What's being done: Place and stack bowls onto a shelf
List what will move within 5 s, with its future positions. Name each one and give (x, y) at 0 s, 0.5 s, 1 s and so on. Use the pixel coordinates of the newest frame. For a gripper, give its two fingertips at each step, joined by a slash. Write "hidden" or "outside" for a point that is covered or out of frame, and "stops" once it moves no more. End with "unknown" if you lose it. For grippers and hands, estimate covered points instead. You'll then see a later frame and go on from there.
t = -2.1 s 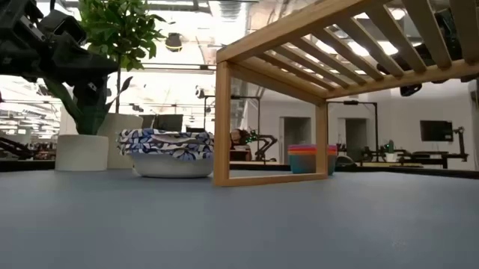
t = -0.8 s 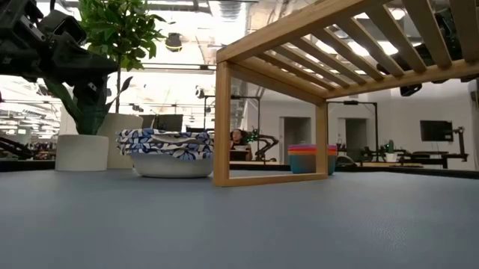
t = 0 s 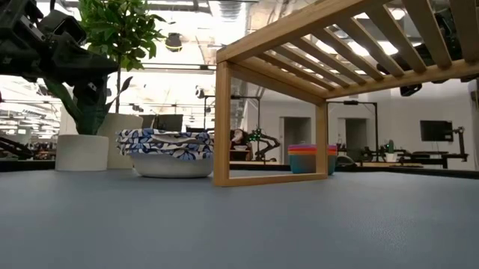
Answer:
robot's left gripper: (116, 67)/(116, 67) (116, 66)/(116, 66) (126, 71)/(126, 71) (129, 73)/(129, 73) (130, 63)/(130, 63) outside outside (148, 8)/outside (155, 23)/(161, 14) stops
robot's right gripper: (379, 77)/(371, 84) (379, 77)/(371, 84) (373, 83)/(367, 87) (373, 80)/(367, 88) (375, 39)/(369, 53) outside (330, 23)/(340, 33) (320, 106)/(336, 113) (315, 139)/(333, 143) (313, 154)/(331, 157) (320, 155)/(326, 156)

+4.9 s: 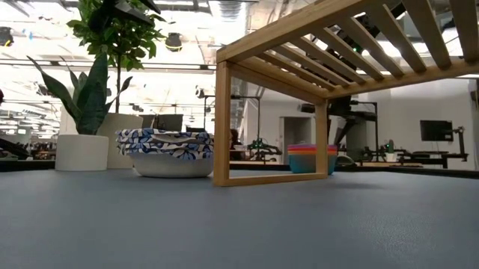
purple bowl: (312, 155) (311, 155) (310, 155) (311, 150) (335, 155) (335, 155) (335, 155) (334, 155) (332, 155) (328, 155) (322, 155)
orange bowl: (312, 159) (311, 159) (310, 159) (313, 153) (335, 160) (335, 160) (335, 160) (334, 160) (332, 160) (328, 160) (322, 160)
teal bowl: (312, 163) (311, 163) (310, 163) (315, 157) (335, 164) (335, 164) (335, 164) (334, 164) (332, 164) (328, 164) (322, 164)
robot's left gripper: (156, 24)/(161, 14) (154, 26)/(160, 17) (153, 28)/(159, 18) (153, 28)/(159, 18) (153, 28)/(159, 19) (153, 28)/(159, 18) (153, 28)/(159, 18) (153, 28)/(159, 19) (153, 28)/(158, 19) (151, 31)/(157, 22) (148, 34)/(155, 25)
robot's right gripper: (319, 155)/(327, 156) (321, 155)/(325, 156) (326, 157)/(326, 157) (317, 132)/(317, 132) (331, 133)/(337, 134) (338, 155)/(356, 152) (347, 165)/(363, 162) (348, 164)/(360, 162) (351, 163)/(356, 163) (347, 160)/(352, 160) (340, 154)/(340, 154)

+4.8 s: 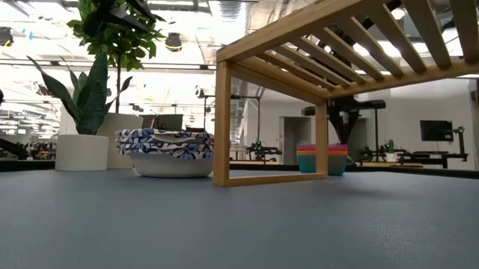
purple bowl: (322, 155) (322, 155) (322, 155) (322, 155) (323, 155) (320, 154) (305, 137) (322, 93) (339, 50) (350, 24) hidden
orange bowl: (322, 160) (322, 160) (322, 160) (322, 160) (323, 160) (320, 158) (311, 152) (317, 155) (323, 158) (327, 160) (327, 160)
teal bowl: (322, 164) (322, 164) (322, 164) (322, 164) (323, 164) (320, 162) (314, 157) (319, 159) (324, 162) stops
robot's right gripper: (339, 154)/(340, 154) (337, 154)/(344, 153) (335, 154)/(343, 154) (341, 160)/(349, 160) (340, 161)/(346, 160) (338, 156)/(338, 156) (320, 139)/(320, 139) (316, 128)/(316, 128) (328, 74)/(328, 74) outside outside

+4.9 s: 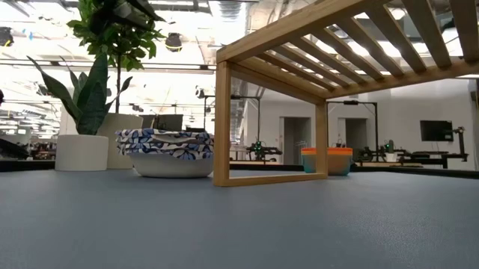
robot's left gripper: (154, 29)/(160, 20) (163, 31)/(169, 23) (165, 31)/(170, 22) (166, 32)/(172, 23) (168, 35)/(174, 27) stops
robot's right gripper: outside outside outside outside outside outside outside outside outside outside (367, 25)/(373, 31)

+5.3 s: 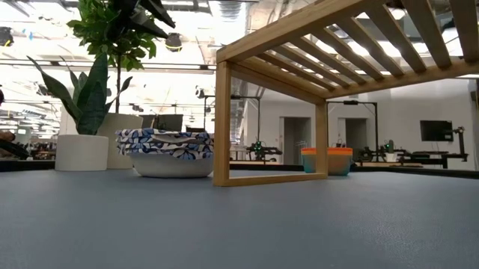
robot's right gripper: (335, 31)/(341, 37) (317, 40)/(322, 44) (343, 61)/(354, 65) (355, 67)/(369, 69) (356, 108)/(371, 109) (351, 130)/(367, 131) (342, 147)/(358, 150) (337, 158)/(349, 160) (341, 158)/(348, 160) (343, 159)/(346, 160) (340, 154)/(341, 154)

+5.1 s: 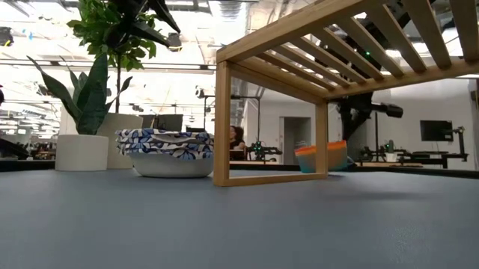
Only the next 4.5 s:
orange bowl: (321, 156) (324, 159) (326, 154) (315, 157) (311, 159) (318, 158) stops
teal bowl: (322, 160) (324, 164) (324, 157) (315, 161) (311, 163) (317, 162) stops
robot's left gripper: (172, 45)/(181, 33) (172, 45)/(180, 33) (172, 45)/(180, 33) (170, 46)/(179, 35) (170, 47)/(179, 36) (169, 48)/(178, 36) (169, 50)/(178, 39) stops
robot's right gripper: (337, 148)/(337, 148) (334, 141)/(340, 142) (331, 163)/(346, 165) (332, 156)/(341, 158) (320, 155)/(331, 158) (320, 155)/(331, 158) (324, 155)/(334, 157) stops

